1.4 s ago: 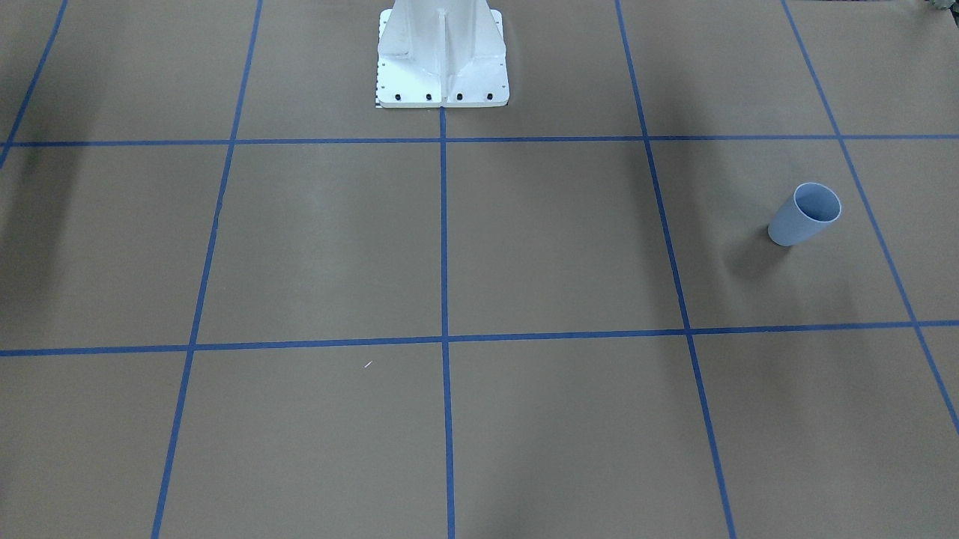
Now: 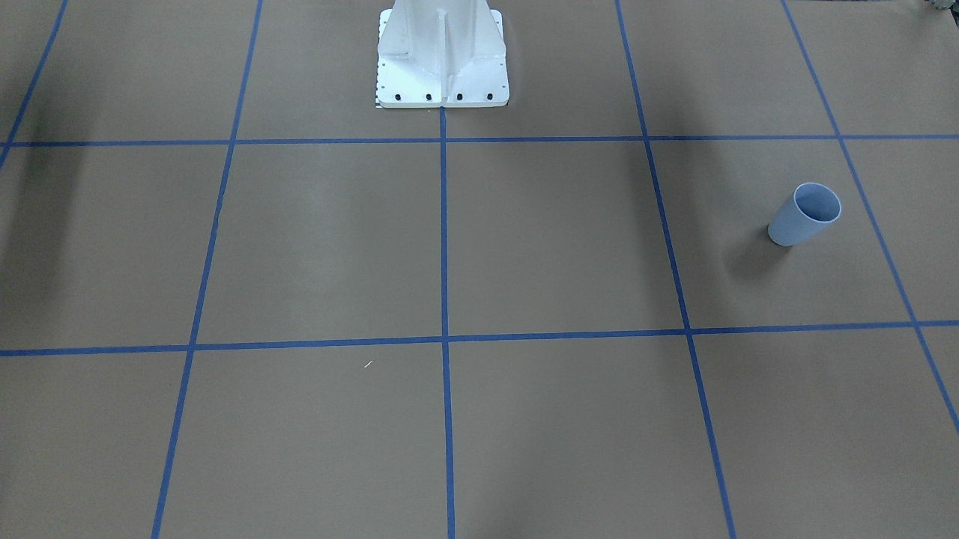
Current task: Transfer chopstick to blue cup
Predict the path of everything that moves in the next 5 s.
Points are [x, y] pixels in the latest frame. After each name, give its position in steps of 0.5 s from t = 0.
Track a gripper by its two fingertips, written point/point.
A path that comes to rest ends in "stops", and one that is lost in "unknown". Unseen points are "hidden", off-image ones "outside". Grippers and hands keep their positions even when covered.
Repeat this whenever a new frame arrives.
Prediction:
blue cup: [805, 214] [805, 214] [805, 214] [805, 214] [805, 214] [805, 214] [804, 214] [799, 212] [719, 204] [637, 204] [555, 209]
robot's left gripper: outside outside outside/[935, 183] [878, 205]/[826, 196] [854, 212]/[804, 202] [853, 211]/[806, 197] [858, 220]/[813, 208] [826, 216]/[823, 215] [767, 203]/[765, 202] [593, 213]/[590, 212] [478, 200]/[475, 200]

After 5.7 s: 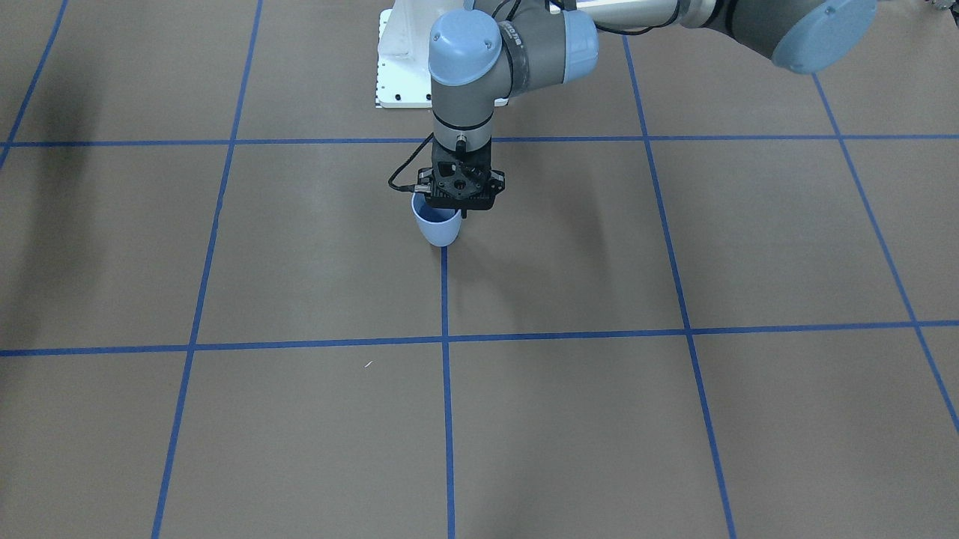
robot's left gripper: [462, 219]/[458, 219] [492, 209]/[445, 200] [662, 233]/[602, 209] [867, 254]/[802, 222] outside/[895, 217] outside/[921, 214] stops

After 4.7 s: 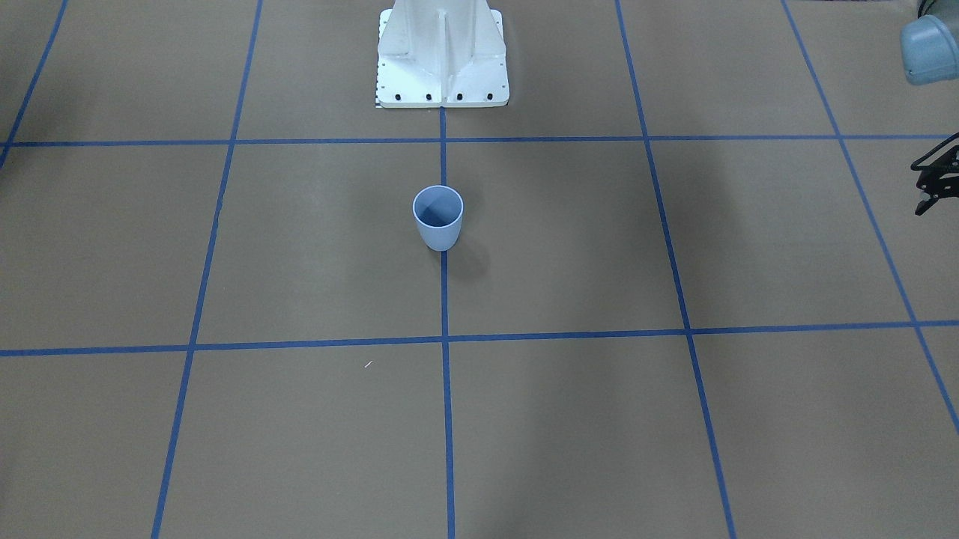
pink chopstick: hidden hidden hidden hidden hidden hidden hidden hidden [28, 203] [160, 185] [263, 181]
robot's left gripper: outside/[921, 214] outside/[921, 214] outside/[921, 214] outside/[920, 214] outside/[920, 215] outside/[923, 215] outside outside outside outside outside
robot's right gripper: outside outside outside outside outside outside outside outside outside [96, 197]/[91, 196] [258, 185]/[253, 183]

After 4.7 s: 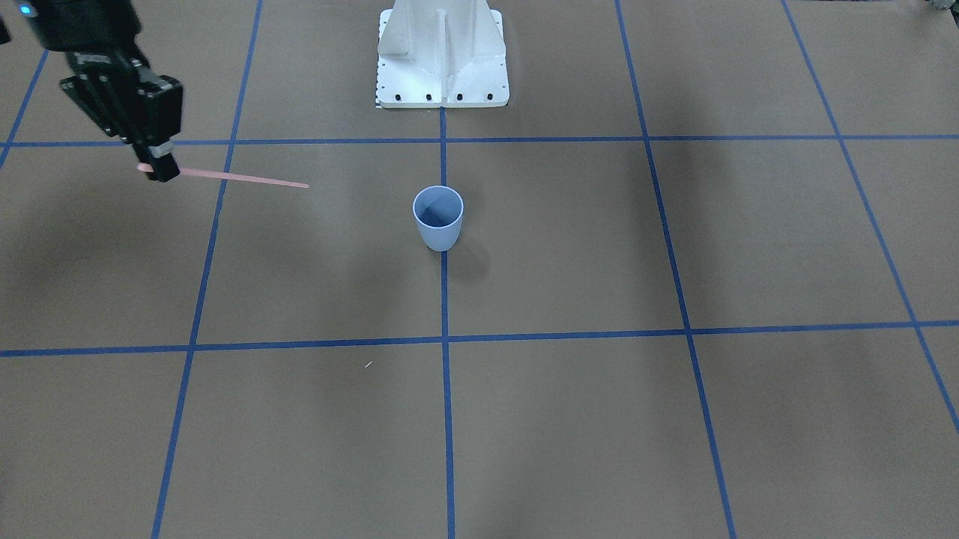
pink chopstick: [223, 177] [299, 185] [375, 193] [416, 203] [419, 215] stops
robot's right gripper: [188, 184]/[183, 183] [319, 194]/[313, 192] [386, 197]/[380, 195] [399, 208]/[393, 206] [422, 211]/[391, 197] [416, 216]/[356, 192] [262, 280]/[188, 263] [29, 285]/outside outside outside outside

